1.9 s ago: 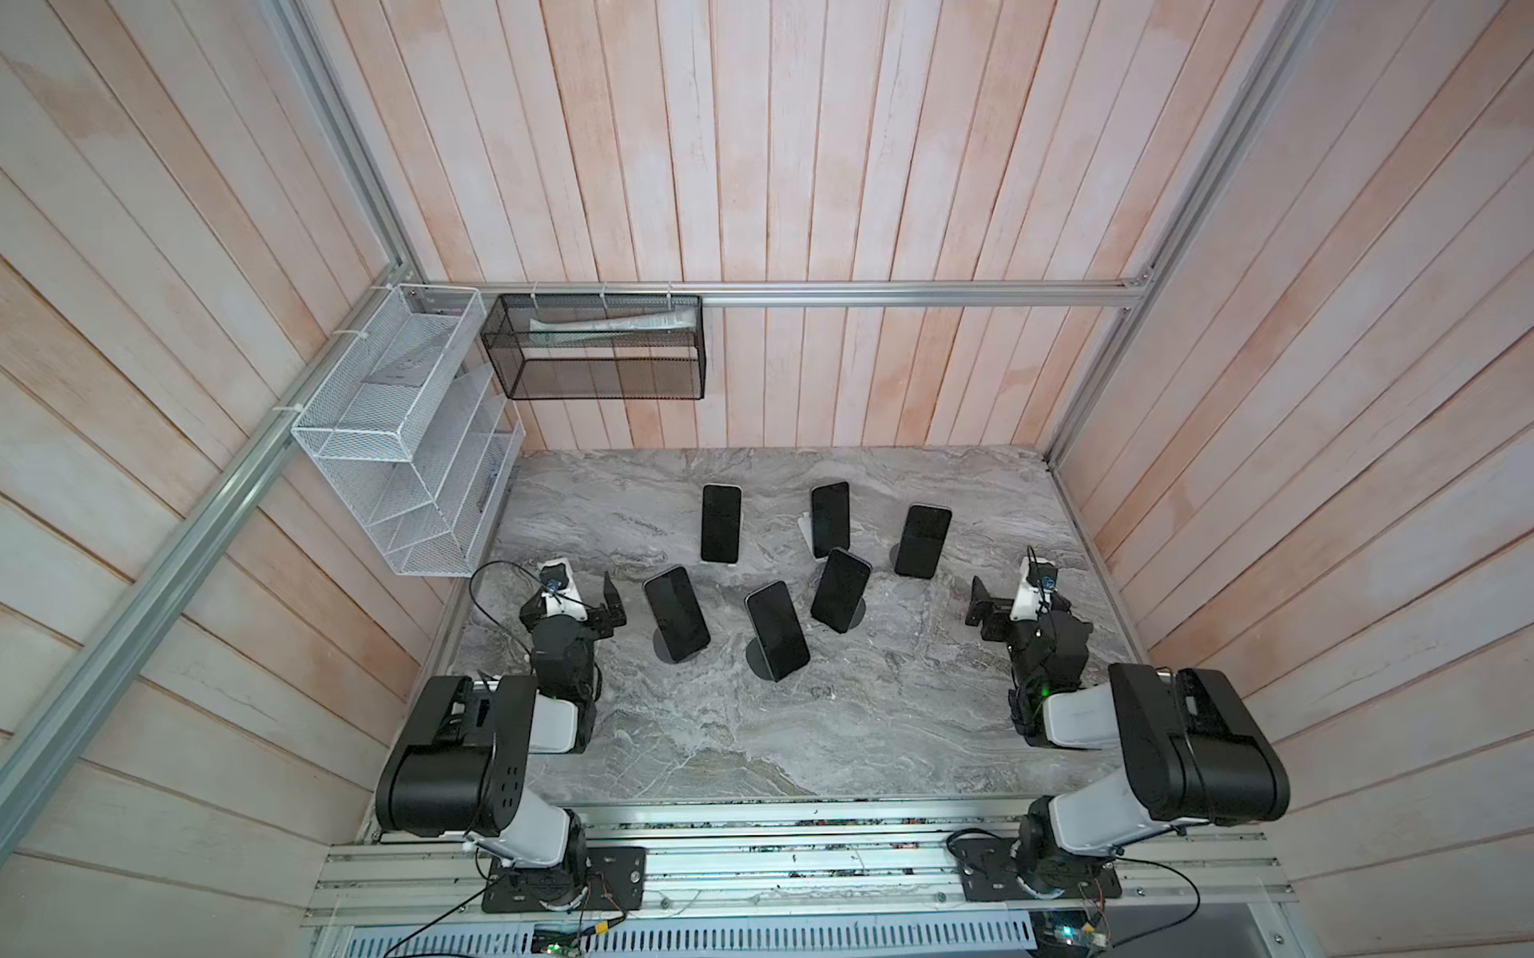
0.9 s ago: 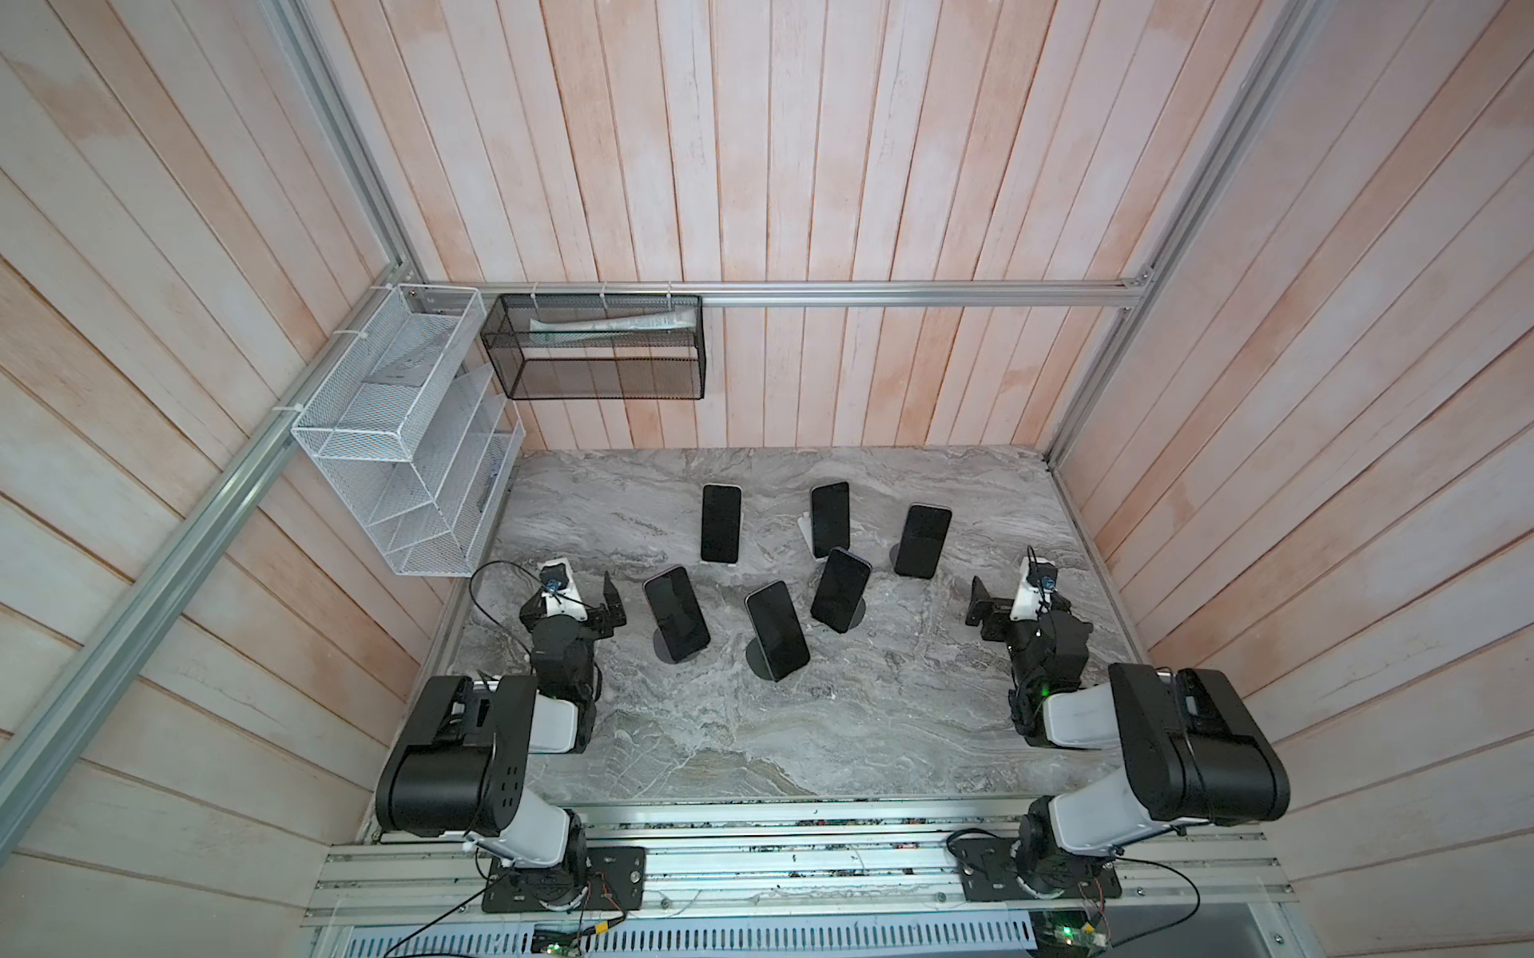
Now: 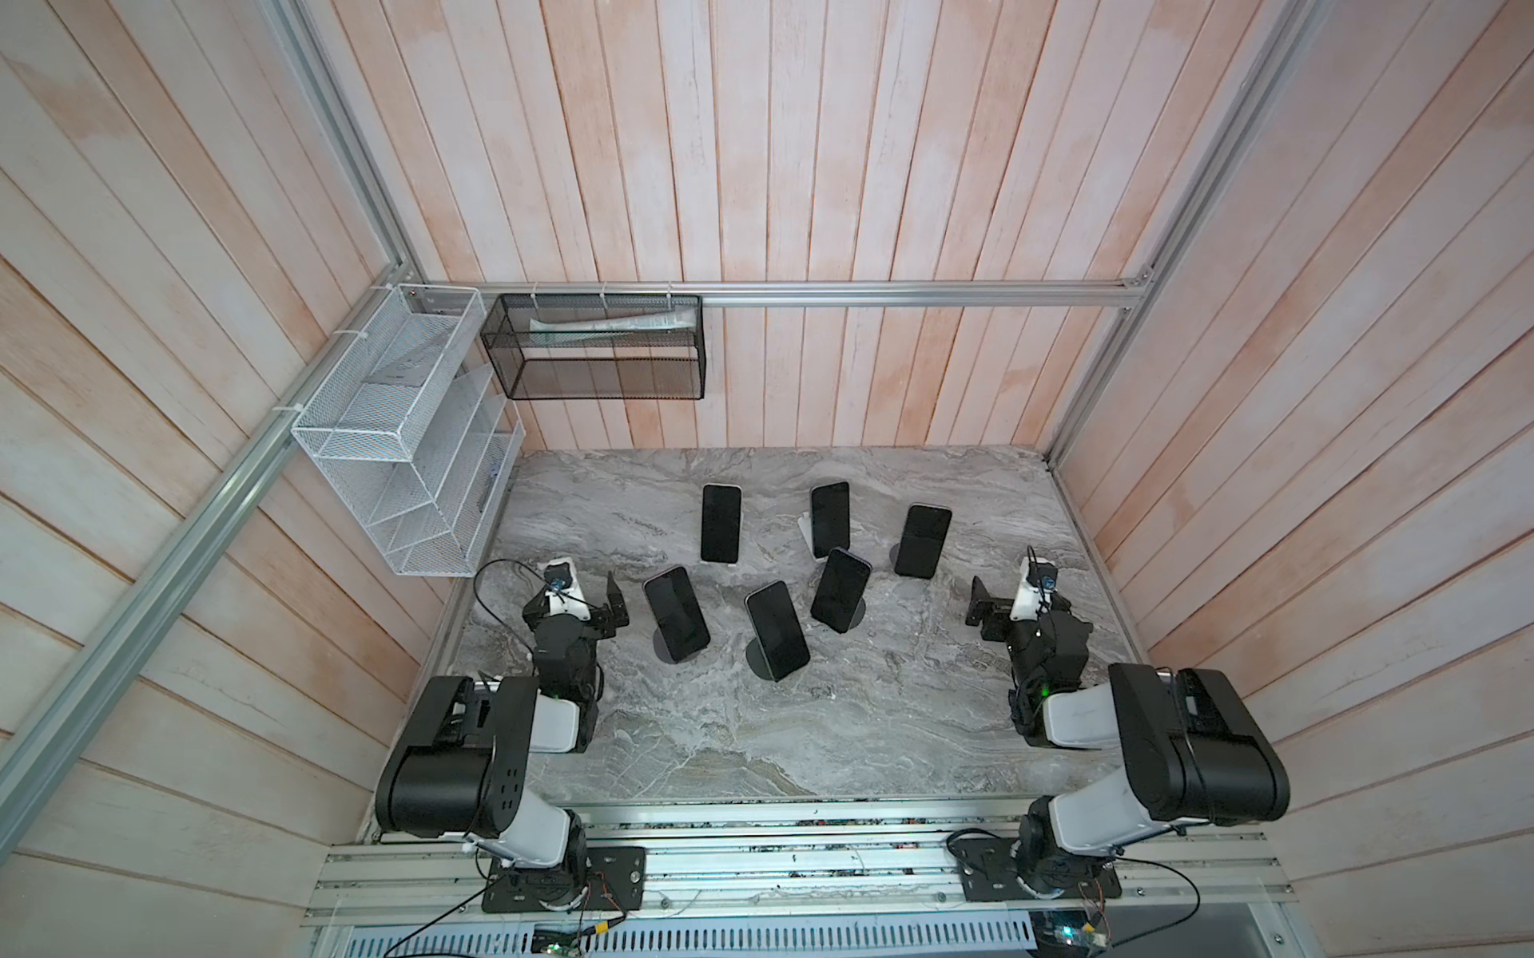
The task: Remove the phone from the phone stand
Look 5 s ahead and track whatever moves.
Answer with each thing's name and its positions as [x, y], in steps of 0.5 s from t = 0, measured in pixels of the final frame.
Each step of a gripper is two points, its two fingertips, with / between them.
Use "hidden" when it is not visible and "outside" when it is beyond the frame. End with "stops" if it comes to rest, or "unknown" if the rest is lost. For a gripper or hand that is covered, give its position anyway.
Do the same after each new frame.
robot's left gripper: [551, 585]/[610, 575] [500, 528]/[566, 504] [520, 476]/[574, 448] [695, 411]/[748, 405] [722, 475]/[768, 471] [756, 513]/[796, 511] [794, 530]/[834, 537] stops
robot's right gripper: [975, 580]/[1034, 585] [997, 480]/[1058, 495] [977, 503]/[1019, 521] [941, 494]/[995, 508] [921, 497]/[977, 506] [914, 498]/[969, 506] [909, 500]/[964, 508] [905, 499]/[959, 509] stops

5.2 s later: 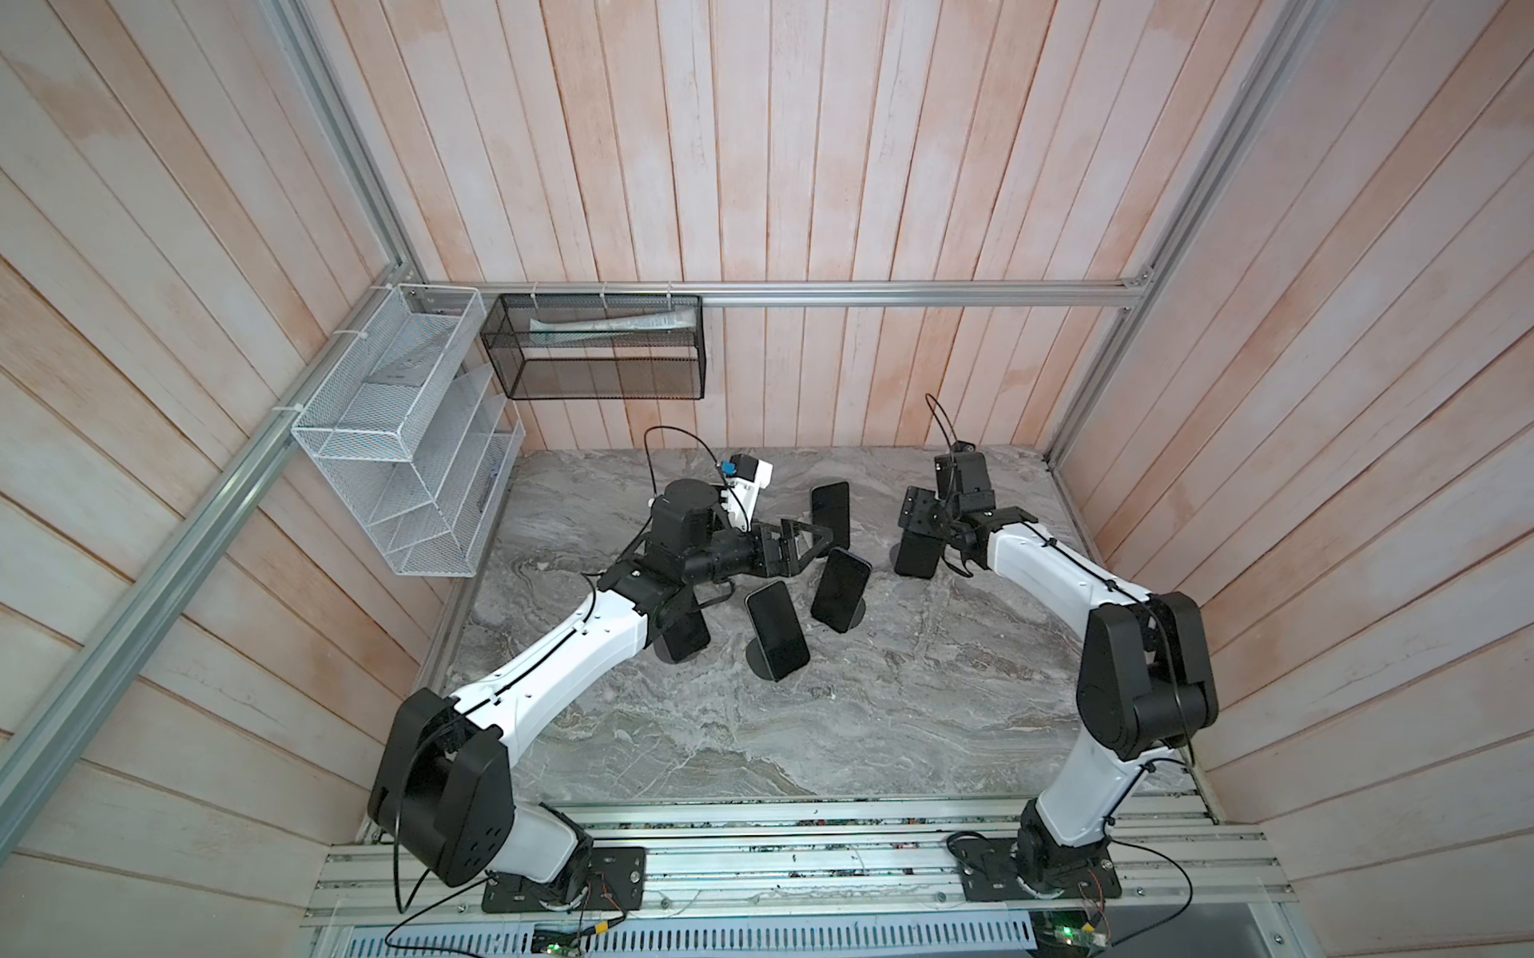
black phone: [923, 541] [922, 541] [920, 541] [926, 539] [934, 560] [936, 609] [921, 637] [918, 659] stops
robot's right gripper: [907, 504]/[952, 515] [908, 506]/[949, 516] [906, 508]/[947, 516] [914, 501]/[957, 508] [919, 529]/[964, 534] [917, 581]/[962, 584] [898, 601]/[941, 604] [892, 616]/[934, 619] [890, 631]/[931, 633] stops

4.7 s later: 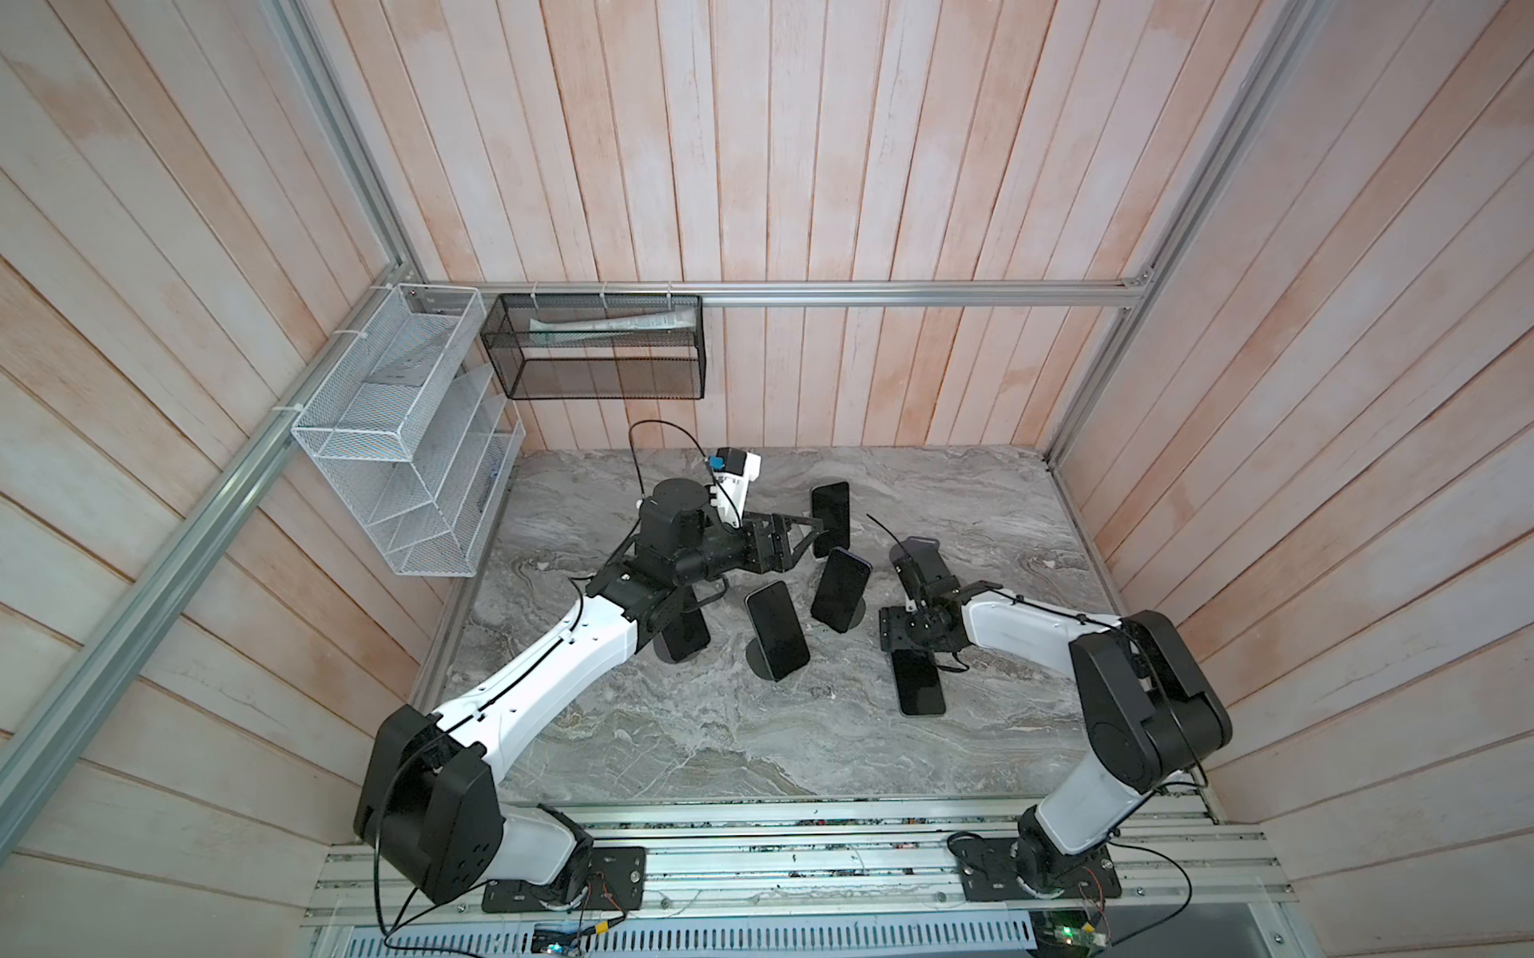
grey phone stand: [913, 556] [913, 556] [913, 556] [913, 556] [913, 556] [910, 535] [907, 518] stops
robot's left gripper: [780, 521]/[821, 526] [771, 510]/[816, 518] [718, 503]/[767, 502] [691, 496]/[735, 483] [692, 497]/[734, 483] [694, 500]/[733, 485] [698, 503]/[737, 488] [701, 502]/[739, 488] [703, 502]/[741, 489] [726, 505]/[758, 493] [743, 514]/[770, 501]
robot's right gripper: [884, 637]/[929, 637] [881, 613]/[933, 614] [895, 567]/[953, 572] [901, 539]/[955, 546] [899, 541]/[940, 546] [903, 532]/[935, 535] [892, 496]/[927, 498] [902, 478]/[950, 484] [915, 559]/[920, 560] [883, 623]/[887, 624] [866, 644]/[867, 645]

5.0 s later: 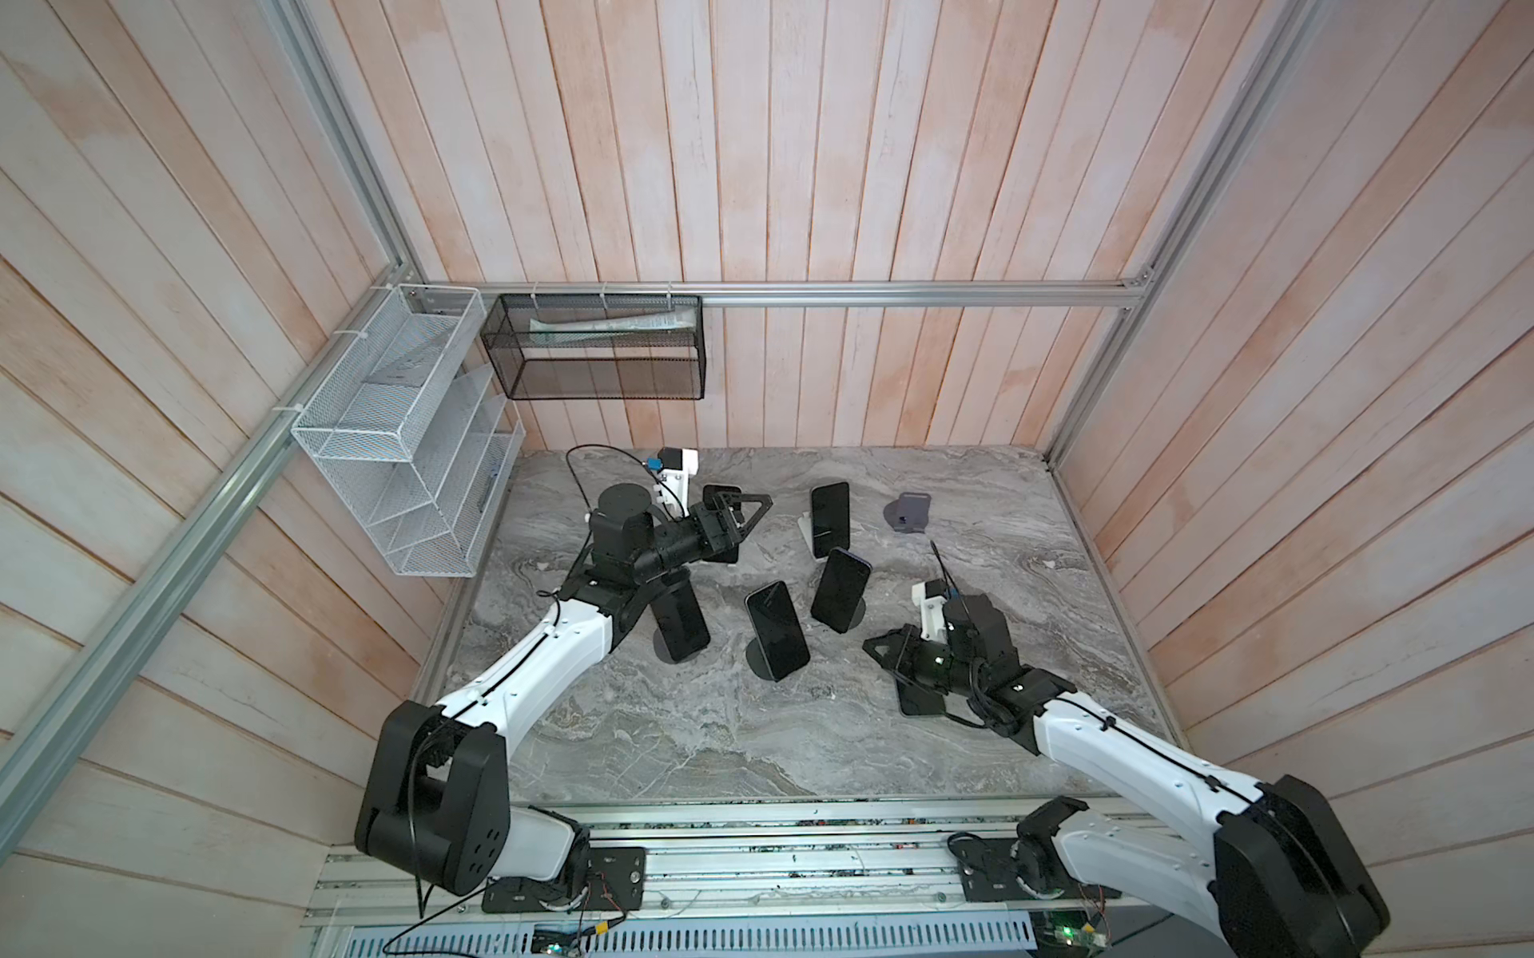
robot's right gripper: [866, 644]/[867, 645] [851, 650]/[852, 651] [843, 654]/[844, 655] [835, 646]/[836, 647] [833, 639]/[834, 640] [832, 635]/[833, 636] [835, 630]/[835, 631] [839, 628]/[840, 629] [851, 621]/[851, 622] [870, 604]/[881, 612] [858, 539]/[905, 539]

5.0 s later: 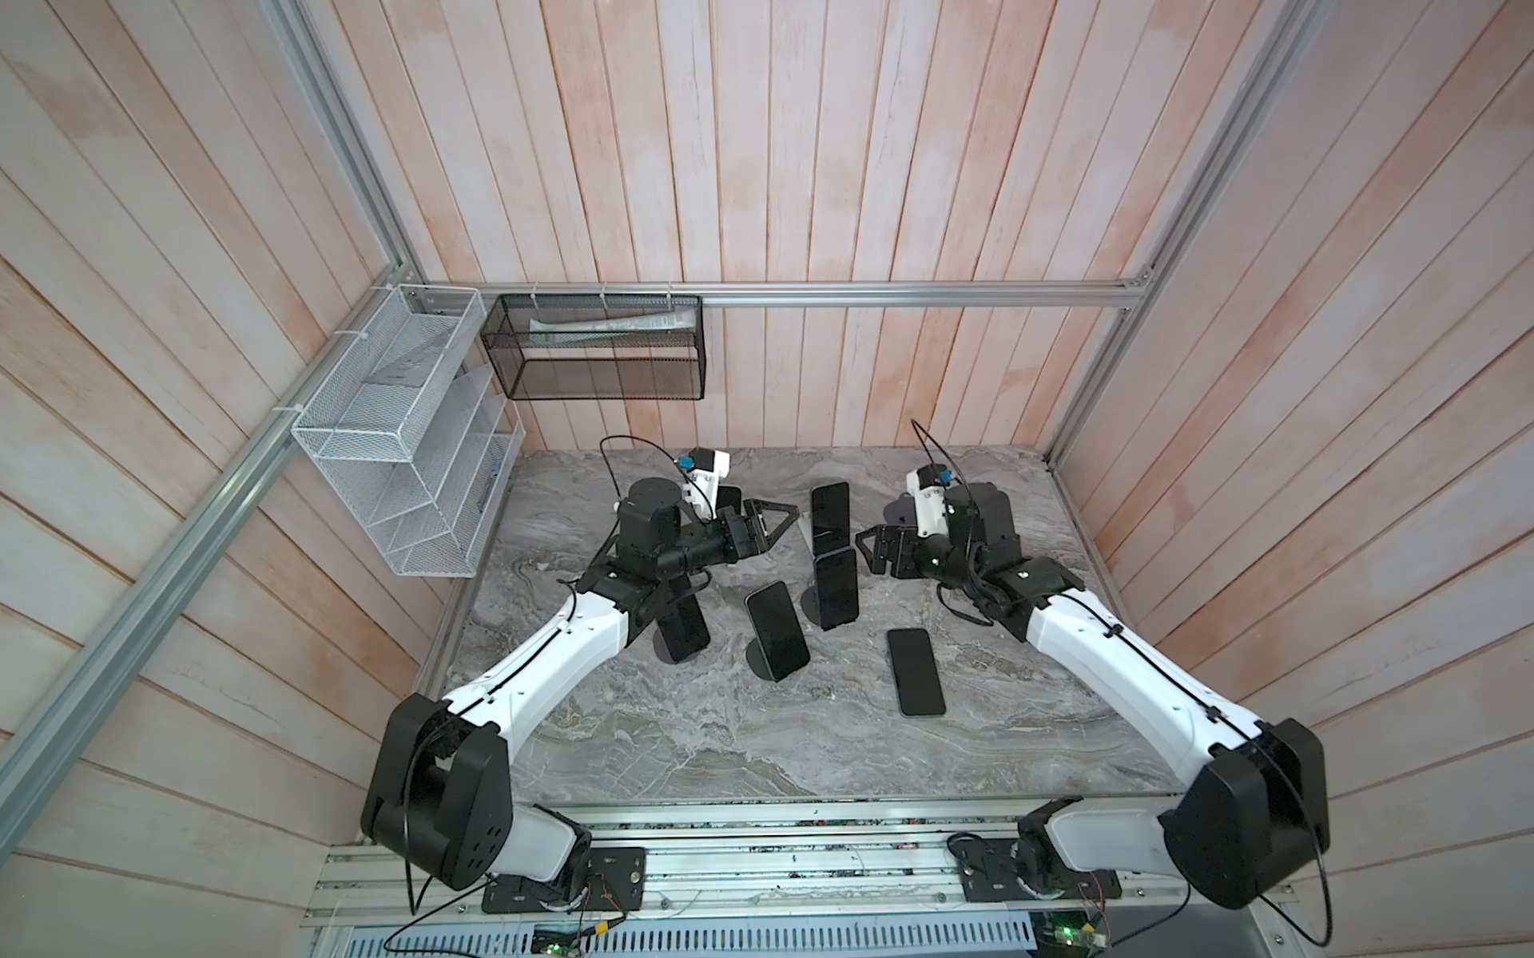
black phone: [836, 587] [836, 587] [836, 587] [836, 587] [835, 587] [848, 562] [918, 572] [974, 590] [978, 604] [971, 619] [968, 634]
robot's left gripper: [765, 521]/[797, 511] [731, 509]/[764, 494] [736, 506]/[766, 491] [737, 507]/[767, 492] [737, 506]/[767, 492] [741, 503]/[770, 492] [781, 520]/[812, 518] [835, 561]/[867, 569] stops
robot's right gripper: [858, 539]/[905, 539] [814, 560]/[863, 544] [812, 565]/[862, 548] [807, 564]/[849, 550] [808, 563]/[847, 551] [816, 544]/[857, 530] [880, 551]/[926, 537] [961, 566]/[1012, 560] [949, 586]/[996, 580] [945, 592]/[989, 588] [938, 598]/[981, 594]

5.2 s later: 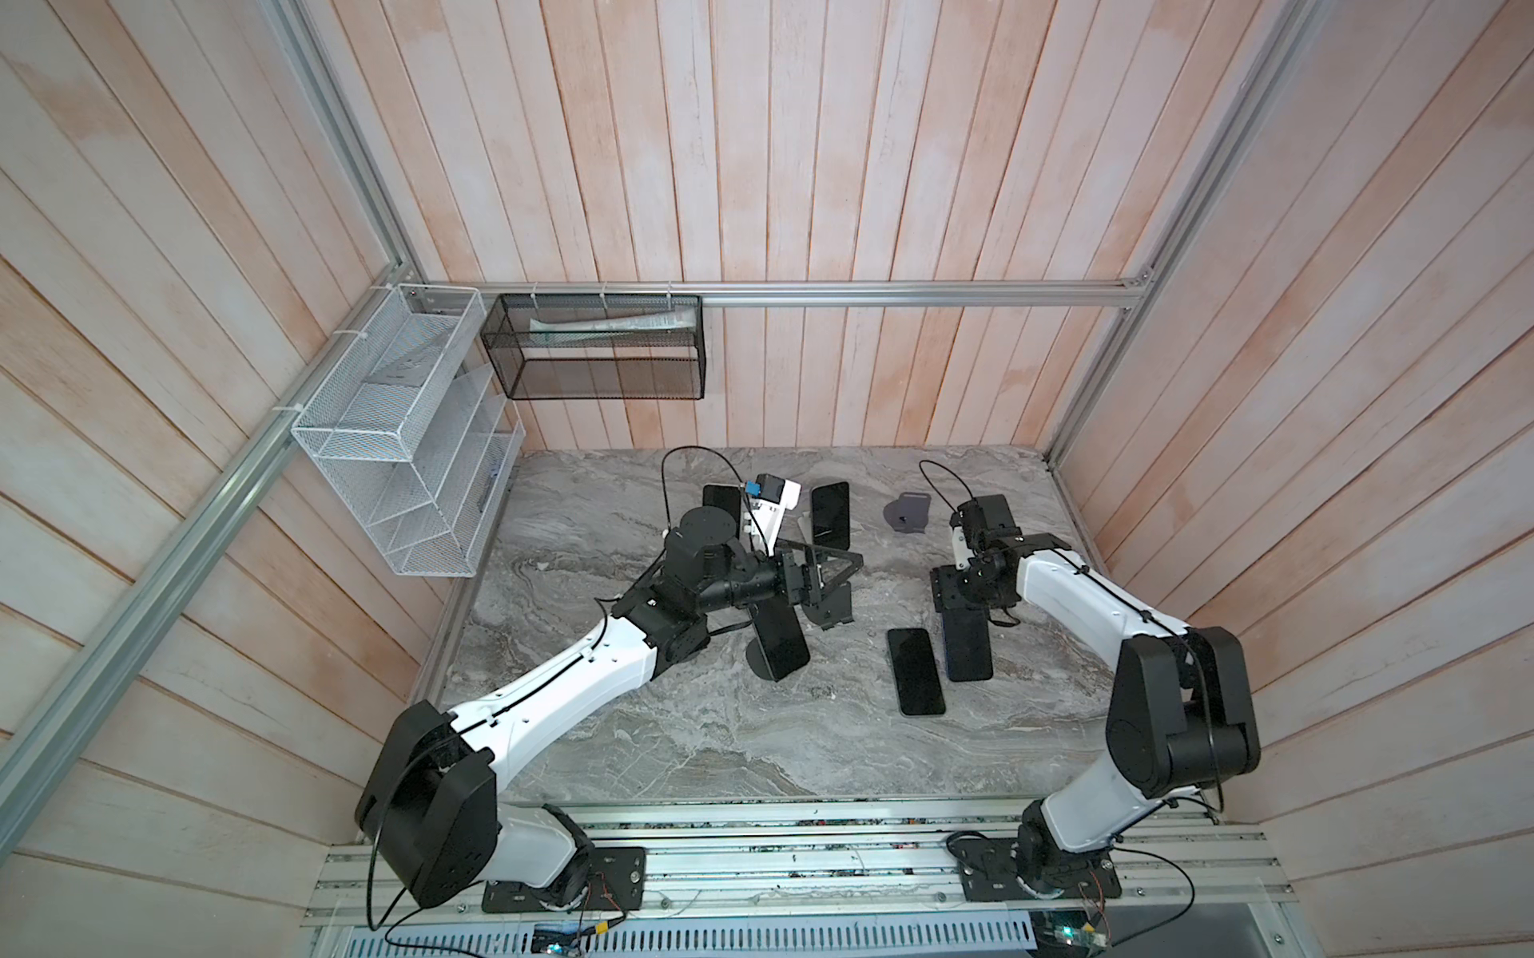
black phone: [966, 639] [971, 671] stops
robot's left gripper: [828, 553]/[861, 561] [828, 553]/[861, 562] [828, 553]/[861, 562] [826, 551]/[859, 560] [817, 542]/[851, 551] [719, 501]/[769, 496] [657, 503]/[713, 487] [651, 500]/[703, 474] [624, 605]/[667, 583] [658, 669]/[697, 640] [662, 668]/[698, 640]
robot's right gripper: [936, 599]/[979, 596] [936, 632]/[979, 630] [937, 637]/[979, 636] [933, 634]/[977, 632] [934, 621]/[980, 620] [903, 546]/[952, 539] [831, 540]/[883, 527] [849, 555]/[909, 545] [787, 607]/[839, 587] [753, 608]/[807, 584] [737, 610]/[788, 584]

